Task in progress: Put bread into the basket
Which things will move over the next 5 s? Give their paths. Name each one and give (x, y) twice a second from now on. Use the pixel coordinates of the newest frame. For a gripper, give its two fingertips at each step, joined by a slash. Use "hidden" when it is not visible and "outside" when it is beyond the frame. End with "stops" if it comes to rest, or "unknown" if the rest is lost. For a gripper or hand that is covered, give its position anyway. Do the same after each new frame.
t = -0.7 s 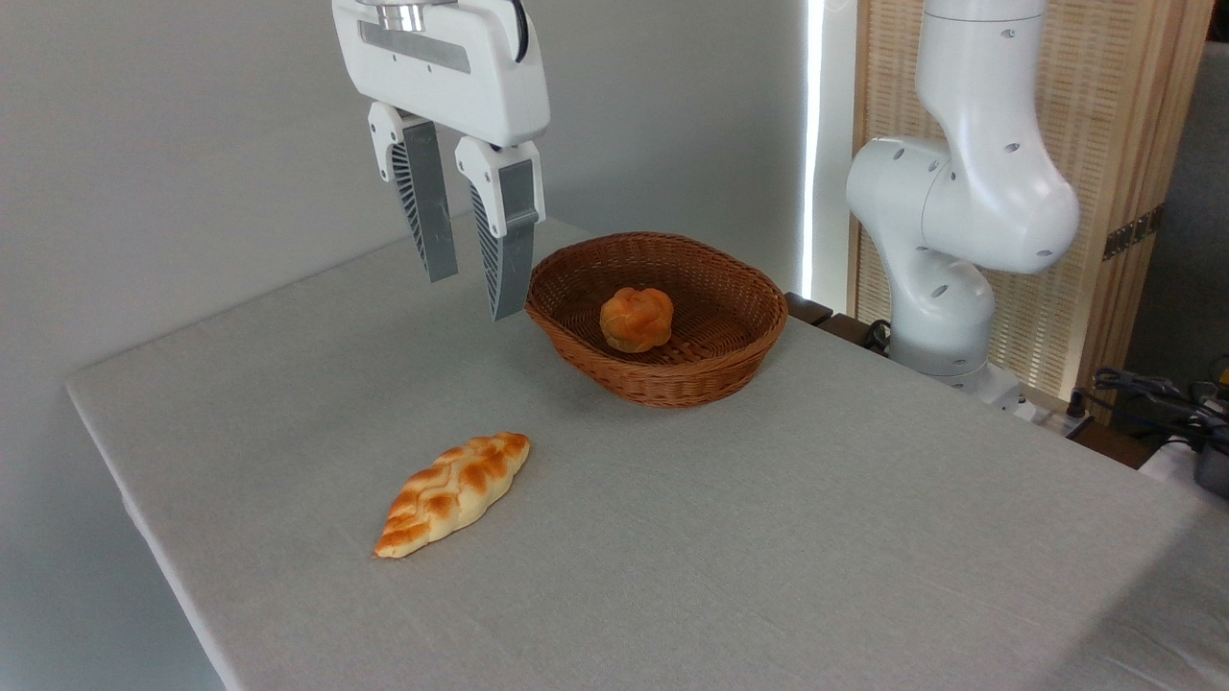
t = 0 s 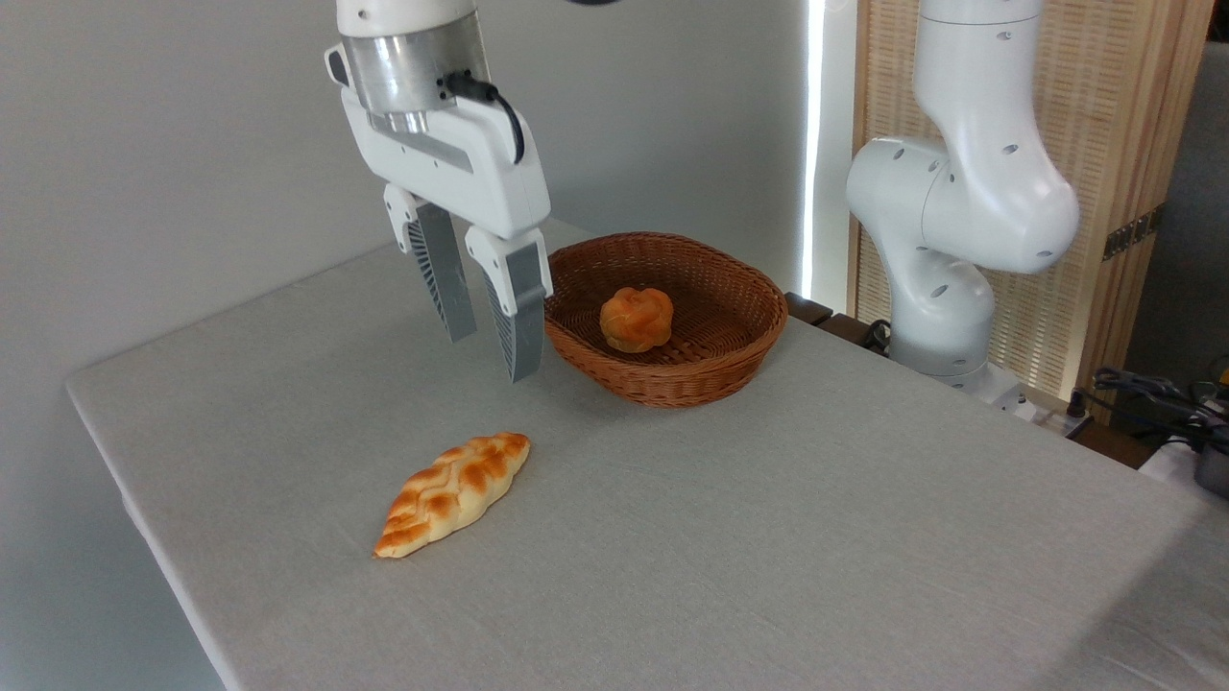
braided bread loaf: (453, 493) (453, 493) (453, 493) (452, 492) (450, 491) (454, 481) (525, 336) (619, 261) (662, 287) (667, 302) (670, 317)
white gripper with gray fingers: (463, 336)/(524, 376) (438, 404)/(501, 442) (430, 461)/(492, 496) (432, 475)/(482, 509) (434, 476)/(474, 509) (442, 468)/(472, 490) (510, 325)/(541, 342) (602, 251)/(632, 265) (644, 280)/(671, 294) (646, 295)/(680, 310) (643, 301)/(684, 319)

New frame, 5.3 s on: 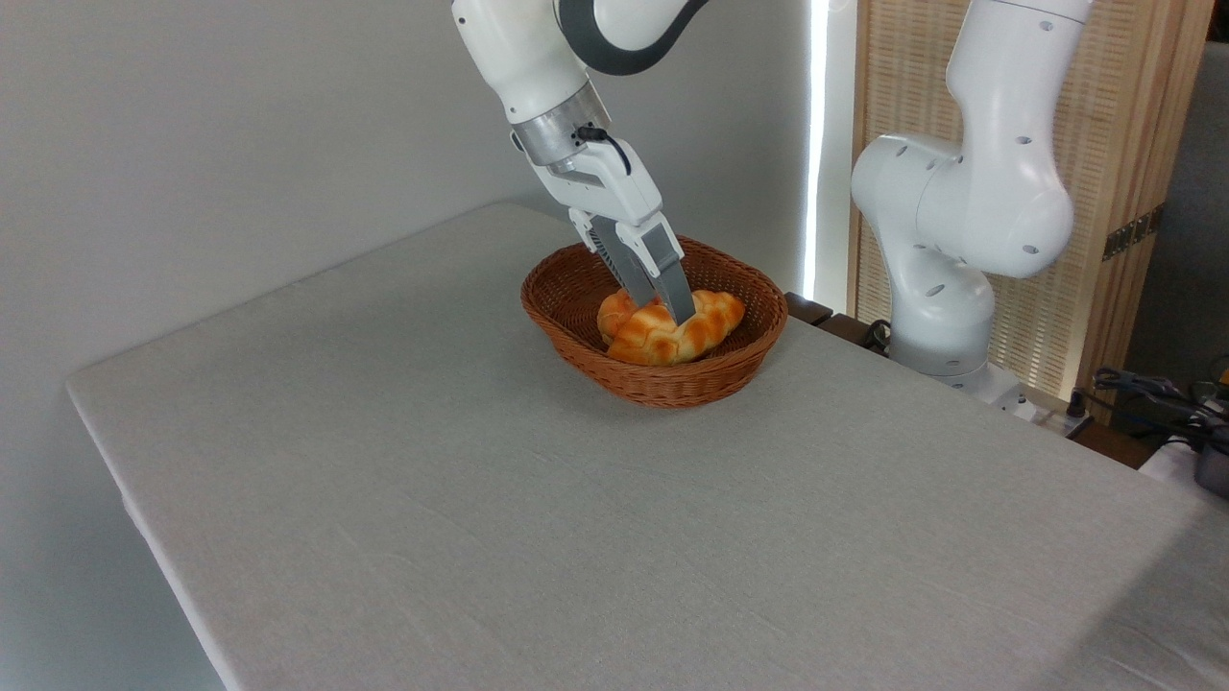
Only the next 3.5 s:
white gripper with gray fingers: (643, 301)/(686, 321) (595, 286)/(643, 303) (459, 298)/(522, 332) (405, 347)/(472, 388) (419, 358)/(497, 395) (438, 362)/(515, 397) (449, 364)/(519, 399) (451, 359)/(511, 397)

